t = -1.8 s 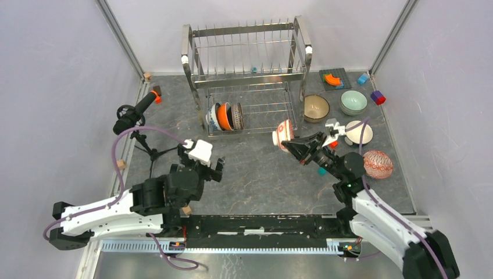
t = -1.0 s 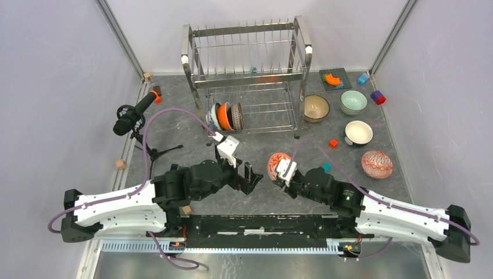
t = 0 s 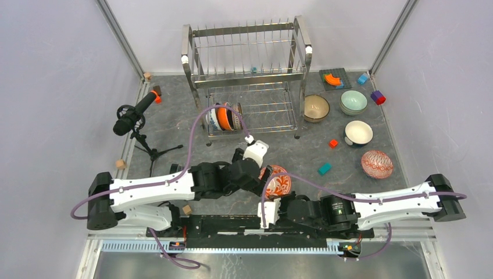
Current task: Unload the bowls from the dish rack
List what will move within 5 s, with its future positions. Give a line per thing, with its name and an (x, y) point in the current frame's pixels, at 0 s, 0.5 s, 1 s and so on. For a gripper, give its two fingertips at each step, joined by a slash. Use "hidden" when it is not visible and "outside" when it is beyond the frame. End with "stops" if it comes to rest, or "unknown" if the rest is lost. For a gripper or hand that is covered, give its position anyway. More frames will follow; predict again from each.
red-and-white floral bowl: (276, 181) (275, 183) (274, 183) (273, 183) (259, 178) (254, 172) (251, 173) (251, 173) (253, 172) (276, 162) (302, 152)
robot's left gripper: (248, 170)/(267, 181) (256, 177)/(264, 183) (258, 180)/(262, 182) (261, 178)/(261, 178) (247, 174)/(247, 174) (239, 174)/(239, 174) (239, 176)/(239, 176) (240, 177)/(240, 177) (241, 177)/(241, 177) (233, 174)/(254, 170) (220, 158)/(242, 163)
robot's right gripper: (269, 197)/(269, 197) (269, 198)/(269, 198) (268, 199)/(268, 199) (267, 201)/(267, 193) (256, 198)/(269, 173) (266, 155)/(285, 148) (262, 166)/(275, 161) (261, 169)/(267, 167) (263, 166)/(263, 166) (276, 169)/(276, 169) (320, 149)/(320, 149)

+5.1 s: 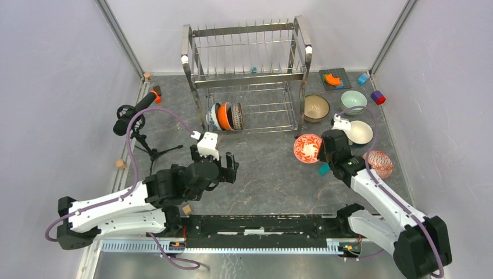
red-and-white floral bowl: (309, 149) (316, 144) (319, 141) stops
robot's left gripper: (215, 158)/(238, 163) (205, 155)/(227, 161) (194, 153)/(217, 158) (189, 153)/(212, 158) stops
robot's right gripper: (323, 149)/(323, 149) (329, 148)/(329, 148) (334, 146)/(334, 146) (330, 143)/(333, 145) (325, 138)/(337, 145) (313, 132)/(327, 130) (276, 159)/(286, 149) (256, 147)/(270, 139) (240, 122)/(249, 119) (236, 114)/(244, 113) (233, 114)/(238, 113)

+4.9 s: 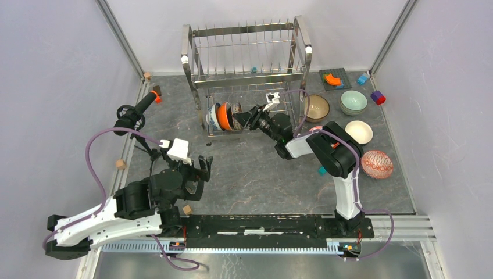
dark patterned bowl with tan interior: (236, 116) (236, 116) (236, 116) (237, 117) (239, 118) (242, 120) (244, 121) (246, 122) (247, 123) stops
orange bowl: (225, 116) (225, 116) (225, 117) (226, 117) (228, 119) (230, 121) (232, 122) stops
blue-and-white bowl: (214, 117) (214, 117) (214, 117) (215, 118) (217, 120) (219, 122) (222, 124) (224, 125) (225, 125) (224, 123) (224, 122)
robot's left gripper: (189, 150)/(212, 157) (189, 150)/(212, 157) (190, 151)/(213, 157) (190, 151)/(214, 157) (190, 151)/(214, 157) (190, 150)/(214, 157) (196, 142)/(218, 144) (198, 137)/(215, 135) (208, 134)/(212, 133) (207, 130)/(208, 130) (201, 129)/(202, 129)
robot's right gripper: (233, 114)/(239, 113) (231, 116)/(234, 116) (235, 113)/(235, 113) (238, 113)/(238, 113) (239, 114)/(239, 114) (244, 115)/(245, 115) (247, 116)/(247, 116) (248, 117)/(248, 118) (250, 117)/(250, 117) stops

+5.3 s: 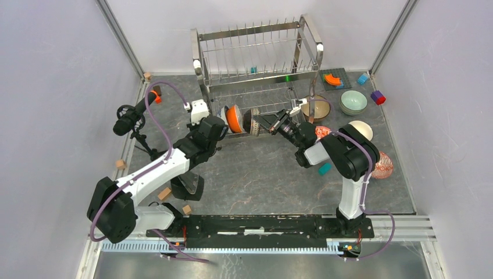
dark patterned bowl with tan interior: (251, 122) (255, 131) (263, 144) (273, 142) (283, 154) (276, 173) (271, 185) (267, 190) (260, 192) (255, 193) (254, 192)
robot's left gripper: (200, 129)/(202, 129) (196, 132)/(209, 128) (196, 143)/(215, 139) (198, 154)/(219, 152) (207, 161)/(226, 159) (212, 153)/(228, 154) (237, 157)/(253, 168) (237, 167)/(252, 182) (237, 174)/(251, 187) (240, 178)/(248, 185) (246, 183)/(246, 183)
robot's right gripper: (253, 116)/(253, 117) (257, 126)/(257, 126) (263, 142)/(263, 142) (268, 148)/(268, 148) (275, 167)/(275, 167) (270, 189)/(270, 188) (269, 201)/(269, 200) (269, 204)/(269, 204) (259, 207)/(258, 206) (257, 207)/(256, 207) (254, 207)/(254, 206)

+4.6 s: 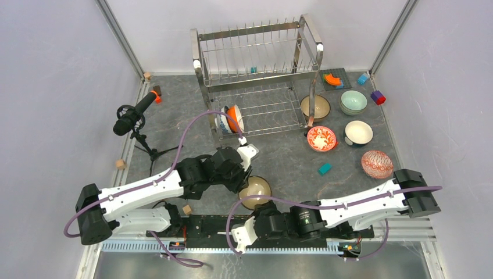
dark patterned bowl with tan interior: (255, 193) (253, 192) (247, 187) (244, 182) (238, 174) (237, 173) (236, 170) (239, 169) (248, 171) (257, 172) (272, 163)
robot's left gripper: (243, 180)/(247, 184) (245, 183)/(245, 183) (239, 180)/(239, 180) (235, 174)/(235, 174) (227, 167)/(227, 167) (225, 169)/(225, 169) (223, 167)/(223, 167) (223, 166)/(223, 166) (224, 167)/(224, 167) (218, 160)/(239, 163) (219, 155)/(240, 162)
robot's right gripper: (256, 207)/(256, 206) (254, 207)/(253, 206) (254, 219)/(247, 200) (242, 214)/(243, 187) (262, 162)/(282, 152) (257, 162)/(274, 158) (245, 164)/(256, 160) (246, 166)/(253, 163) (246, 166)/(249, 166) (253, 167)/(254, 167) (297, 156)/(298, 155)

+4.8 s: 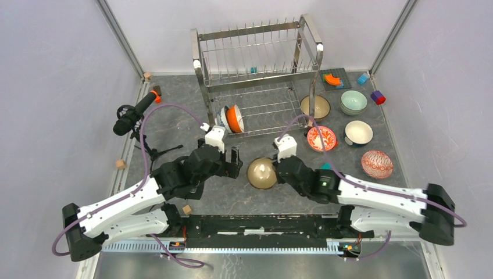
dark patterned bowl with tan interior: (263, 173) (292, 142) (321, 110) (329, 97) (322, 96) (316, 97) (314, 101) (314, 104) stops
robot's right gripper: (274, 165)/(275, 164) (341, 141)/(342, 141) (350, 120)/(351, 120) (341, 96)/(342, 96) (329, 99)/(330, 99) (326, 102)/(327, 103) (325, 107)/(325, 108) (324, 107)/(327, 109) (322, 104)/(328, 108) stops

